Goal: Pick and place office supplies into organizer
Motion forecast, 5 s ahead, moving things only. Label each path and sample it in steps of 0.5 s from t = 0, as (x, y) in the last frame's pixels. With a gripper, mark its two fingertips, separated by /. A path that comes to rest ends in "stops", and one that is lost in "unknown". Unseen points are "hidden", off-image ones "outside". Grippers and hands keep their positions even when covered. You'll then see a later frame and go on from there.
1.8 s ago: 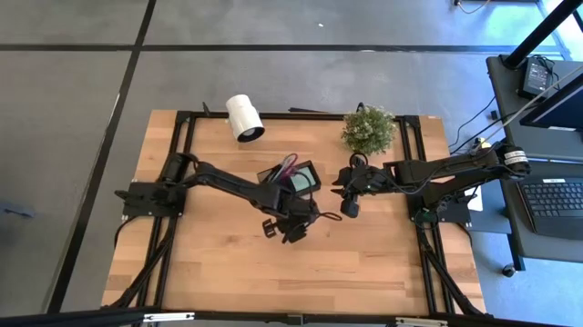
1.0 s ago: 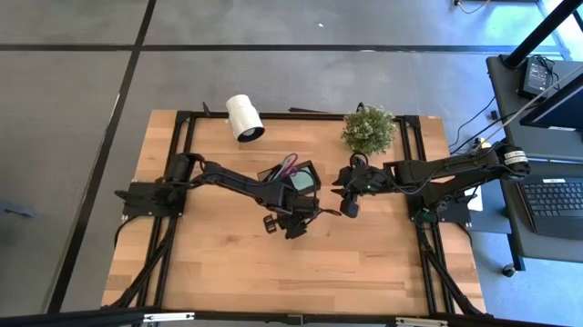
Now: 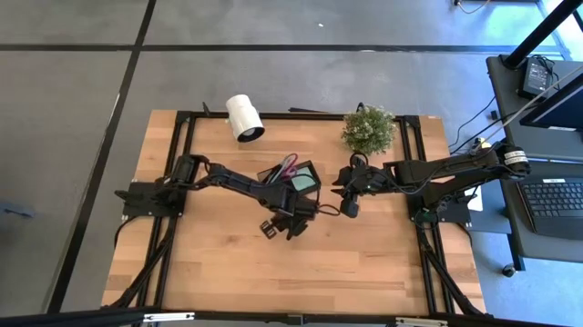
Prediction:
robot's left gripper: (290, 221)/(284, 225) (286, 225)/(282, 230) (291, 227)/(286, 232) (295, 228)/(290, 234) (294, 231)/(291, 234) (294, 231)/(291, 233) (288, 193)/(288, 196) (278, 187)/(279, 190) (277, 184)/(278, 191) (282, 172)/(283, 179) (247, 158)/(248, 164)
robot's right gripper: (331, 191)/(332, 185) (331, 191)/(332, 185) (331, 191)/(332, 185) (331, 191)/(332, 185) (331, 191)/(332, 185) (331, 191)/(332, 185) (331, 191)/(332, 185) (331, 191)/(332, 185) (331, 191)/(332, 185) (329, 190)/(330, 184) (345, 174)/(347, 168)

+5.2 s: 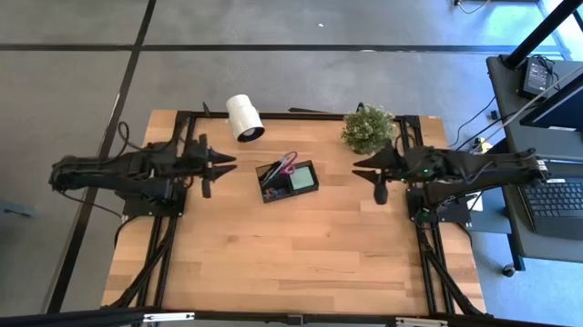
robot's left gripper: (237, 159)/(238, 165) (219, 155)/(220, 161) (223, 161)/(224, 166) (228, 165)/(229, 169) stops
robot's right gripper: (351, 172)/(352, 166) (369, 163)/(370, 157) (370, 163)/(371, 157) (370, 161)/(371, 155) (358, 166)/(359, 160) (371, 154)/(373, 149) (381, 148)/(384, 144) (374, 152)/(376, 148) stops

